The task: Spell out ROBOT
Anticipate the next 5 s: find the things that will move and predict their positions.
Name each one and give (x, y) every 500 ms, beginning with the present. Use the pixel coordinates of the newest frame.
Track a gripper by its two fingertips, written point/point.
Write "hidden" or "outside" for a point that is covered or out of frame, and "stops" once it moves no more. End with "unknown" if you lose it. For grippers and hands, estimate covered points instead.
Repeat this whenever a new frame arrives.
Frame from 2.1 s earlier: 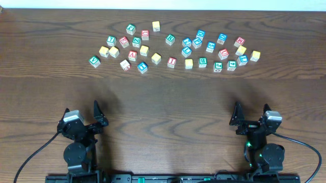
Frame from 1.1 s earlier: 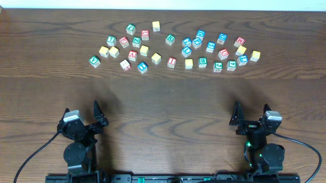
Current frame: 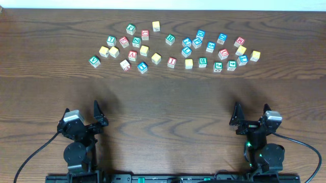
robot's left gripper: (69, 109)/(95, 102) (69, 110)/(95, 102) (70, 109)/(96, 101) (68, 95)/(95, 88) (69, 89)/(96, 83) (66, 84)/(95, 78) (66, 72)/(95, 67) (72, 67)/(99, 63) (73, 72)/(100, 68) (73, 74)/(100, 69) (73, 62)/(100, 56)
robot's right gripper: (238, 102)/(264, 104) (239, 102)/(265, 104) (240, 100)/(267, 103) (240, 100)/(268, 101) (240, 96)/(269, 96) (233, 75)/(263, 73) (222, 57)/(248, 54) (215, 56)/(239, 54) stops

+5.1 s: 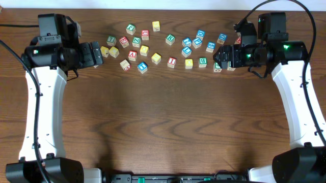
robot's left gripper: (73, 60)/(100, 54) (77, 57)/(105, 53) (87, 53)/(114, 50) (93, 38)/(121, 37) (104, 39)/(131, 39) (113, 43)/(139, 44) (125, 42)/(150, 44) (132, 46)/(156, 48) (133, 46)/(157, 49) (133, 46)/(157, 49) (126, 46)/(151, 48)

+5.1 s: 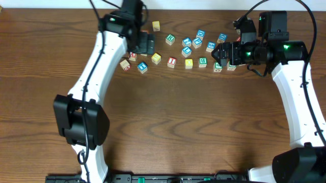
robot's left gripper: (122, 45)/(147, 47) (107, 47)/(132, 47) (107, 47)/(132, 47) (107, 47)/(132, 47) (107, 47)/(132, 46) (122, 46)/(141, 45) (135, 48)/(151, 48) (145, 39)/(162, 42) (153, 34)/(168, 41) (162, 30)/(175, 37) (164, 32)/(177, 38)
robot's right gripper: (213, 53)/(236, 51) (223, 51)/(245, 52) (224, 57)/(243, 61) (223, 57)/(242, 61) (224, 57)/(243, 60) (222, 55)/(244, 60) stops

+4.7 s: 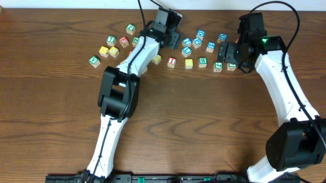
green R letter block: hidden hidden hidden hidden hidden hidden (140, 77) (149, 97) hidden hidden hidden
robot's left gripper: (165, 31)/(177, 38) (164, 31)/(177, 37) (168, 35)/(173, 38) (164, 33)/(169, 35) (153, 22)/(160, 24) (134, 47)/(142, 49) (138, 74)/(145, 75) (147, 94)/(153, 96) (156, 86)/(162, 87) stops

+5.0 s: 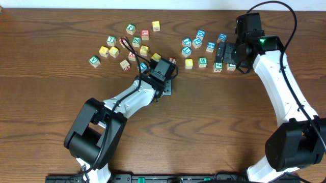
robot's left gripper: (158, 85)/(164, 85) (160, 88)/(166, 88) (159, 90)/(165, 90) (158, 91)/(166, 91) (157, 90)/(167, 91) (156, 92)/(166, 93) (157, 90)/(167, 92) (157, 90)/(167, 92) (158, 68)/(169, 70) (133, 65)/(145, 64) (119, 71)/(134, 69)

